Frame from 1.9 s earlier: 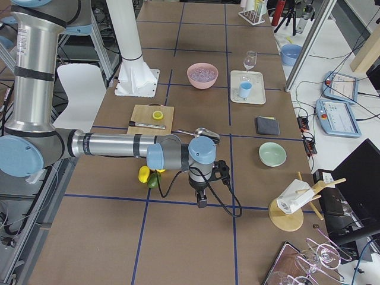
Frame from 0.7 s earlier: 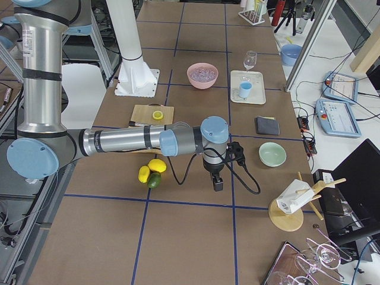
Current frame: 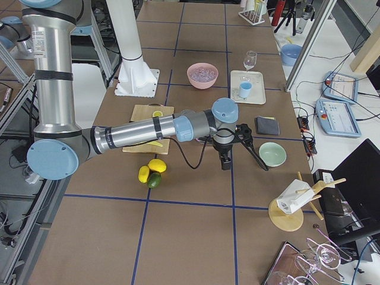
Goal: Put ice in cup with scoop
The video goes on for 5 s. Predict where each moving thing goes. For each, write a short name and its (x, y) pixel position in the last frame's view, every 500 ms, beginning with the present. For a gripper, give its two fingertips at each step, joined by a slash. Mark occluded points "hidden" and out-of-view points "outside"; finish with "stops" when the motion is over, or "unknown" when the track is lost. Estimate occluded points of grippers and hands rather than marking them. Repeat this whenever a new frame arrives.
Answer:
metal scoop: (203, 136) (203, 136) (203, 136) (203, 136) (203, 136) (203, 136) (203, 136) (203, 136) (204, 131) (206, 126) (208, 113)
robot's left gripper: outside (232, 19)/(222, 23) (221, 49)/(209, 50) (216, 60)/(204, 61) (216, 63)/(204, 64) (216, 64)/(204, 65) (216, 64)/(204, 65) (216, 63)/(204, 65) (216, 63)/(204, 65) (216, 63)/(204, 65) (213, 66)/(201, 67)
robot's right gripper: (219, 150)/(224, 168) (219, 143)/(225, 160) (219, 139)/(224, 156) (216, 132)/(220, 148) (204, 114)/(206, 129) (189, 115)/(189, 128) (183, 126)/(183, 138) (183, 128)/(183, 137) (182, 130)/(182, 135) (183, 127)/(183, 130) (187, 120)/(187, 123)

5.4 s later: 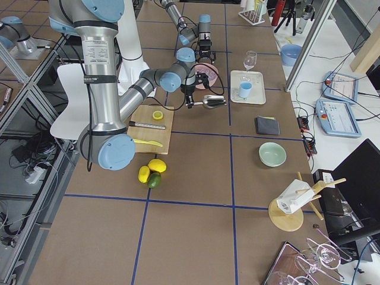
metal scoop: (211, 102) (205, 87) (198, 72) (195, 71) (192, 72) (189, 74) (191, 74) (195, 74) (198, 74) stops
robot's right gripper: (189, 105)/(190, 108) (188, 84)/(189, 86) (180, 74)/(182, 76) (174, 73)/(176, 75) (175, 75)/(177, 76) (175, 73)/(177, 75) (176, 72)/(178, 73) (178, 75)/(180, 76) (181, 79)/(184, 80) (184, 83)/(186, 84) (186, 87)/(188, 88)

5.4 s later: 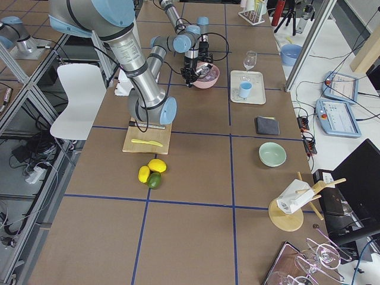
metal scoop: (201, 72) (212, 70) (223, 67) (233, 68) (238, 77) (240, 84) (240, 83) (240, 82) (239, 80) stops
robot's right gripper: (187, 86)/(190, 87) (191, 80)/(194, 82) (199, 75)/(201, 77) (213, 77)/(215, 79) (219, 89)/(222, 90) (223, 91)/(226, 92) (226, 90)/(229, 90) (227, 84)/(230, 84) stops

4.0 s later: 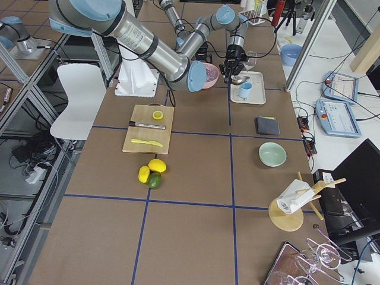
metal scoop: (239, 80) (239, 80) (239, 78) (239, 76) (238, 77) (235, 82) (224, 97) (214, 111) (207, 122) (202, 132) (201, 134)
robot's right gripper: (225, 84)/(229, 84) (225, 83)/(229, 83) (225, 83)/(229, 83) (226, 80)/(229, 80) (222, 82)/(226, 83) (213, 93)/(215, 94) (200, 101)/(201, 104) (188, 110)/(188, 113) (182, 122)/(181, 125) (176, 128)/(175, 131) (176, 134)/(175, 137)

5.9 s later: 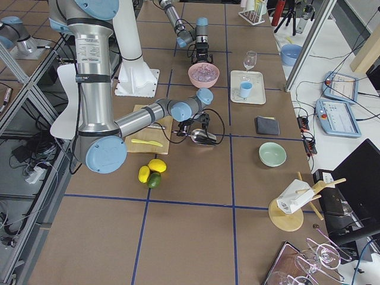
robot's left gripper: (208, 70)/(196, 71) (209, 70)/(197, 70) (215, 64)/(203, 65) (223, 53)/(212, 55) (229, 49)/(218, 52) (238, 42)/(226, 46) (245, 22)/(234, 28) outside/(237, 6) outside outside outside
robot's right gripper: (179, 128)/(178, 135) (200, 123)/(199, 136) (216, 139)/(219, 153) (209, 163)/(212, 181) (201, 174)/(203, 194) (200, 175)/(202, 195) stops

